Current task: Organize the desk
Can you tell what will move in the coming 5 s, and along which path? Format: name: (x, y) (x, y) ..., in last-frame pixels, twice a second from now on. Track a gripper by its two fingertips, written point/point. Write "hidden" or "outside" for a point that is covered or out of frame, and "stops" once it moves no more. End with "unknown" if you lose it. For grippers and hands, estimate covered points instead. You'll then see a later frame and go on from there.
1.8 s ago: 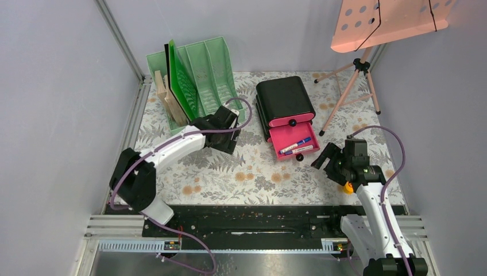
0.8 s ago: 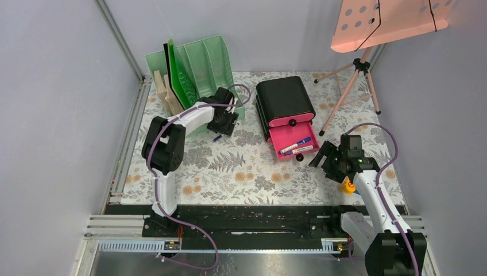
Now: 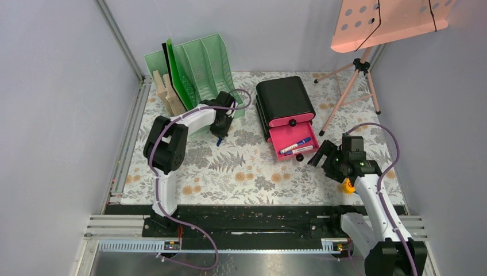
white marker with blue cap: (226, 130) (236, 146) (247, 164) (268, 171) (275, 173) (276, 175) (277, 175) (279, 175) (288, 156) (294, 142) (293, 142)
robot's left gripper: (222, 138)/(222, 139) (225, 152)/(226, 152) (244, 172)/(244, 172) (268, 177)/(268, 177) (274, 180)/(275, 180) (275, 182)/(276, 182) (267, 184)/(276, 181) (235, 174)/(253, 176) (222, 178)/(241, 181) (220, 179)/(239, 183) (219, 181)/(238, 185)
robot's right gripper: (308, 162)/(325, 174) (306, 163)/(322, 174) (300, 164)/(313, 177) (293, 166)/(299, 180) (277, 168)/(282, 178) (275, 169)/(275, 170) (275, 170)/(275, 170) (278, 170)/(278, 170) (288, 149)/(288, 149) (296, 137)/(296, 137) (294, 127)/(301, 140)

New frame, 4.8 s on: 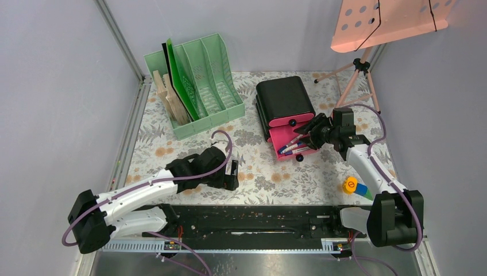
white marker with blue cap: (294, 141) (293, 142) (292, 143) (292, 143) (292, 143) (292, 143) (292, 143) (291, 142) (290, 138) (288, 133) (286, 127)
pink drawer with black knob: (294, 141) (294, 141) (294, 141) (294, 141) (294, 141) (294, 141) (293, 141) (293, 140) (292, 137) (290, 132) (288, 127)
robot's right gripper: (295, 130)/(300, 139) (294, 127)/(301, 140) (300, 141)/(311, 151) (305, 160)/(317, 169) (298, 169)/(310, 174) (296, 163)/(307, 166) (294, 160)/(303, 162) (294, 159)/(301, 160) (293, 152)/(300, 154) (290, 146)/(297, 147) (288, 138)/(294, 140)

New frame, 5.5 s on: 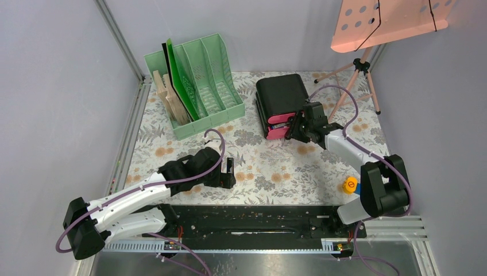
robot's left gripper: (215, 179)/(235, 182) (215, 179)/(235, 182) (215, 179)/(235, 181) (215, 179)/(235, 181) (215, 179)/(234, 182) (215, 180)/(234, 182) (214, 179)/(234, 182) (216, 175)/(236, 178) (219, 173)/(239, 176) (221, 173)/(240, 173) (202, 159)/(219, 157)
robot's right gripper: (286, 133)/(293, 136) (288, 139)/(303, 145) (288, 148)/(297, 158) (291, 150)/(292, 151) (290, 140)/(290, 140) (290, 134)/(290, 134) (290, 133)/(290, 133) (295, 145)/(296, 146) (298, 158)/(310, 170) (298, 167)/(313, 180) (307, 156)/(324, 168)

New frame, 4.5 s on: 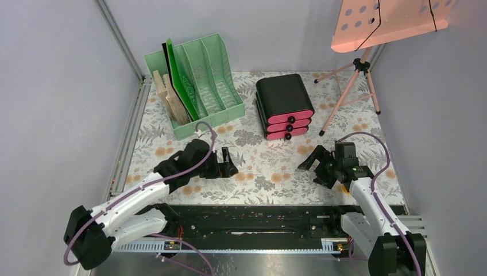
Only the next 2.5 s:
robot's left gripper: (219, 172)/(237, 171) (199, 157)/(216, 156) (181, 147)/(202, 148) (167, 149)/(189, 145) (160, 142)/(181, 137) (161, 134)/(182, 128)
robot's right gripper: (299, 167)/(313, 180) (309, 154)/(327, 166) (318, 147)/(338, 154) (321, 147)/(341, 152) (317, 142)/(338, 145) (314, 132)/(335, 133)

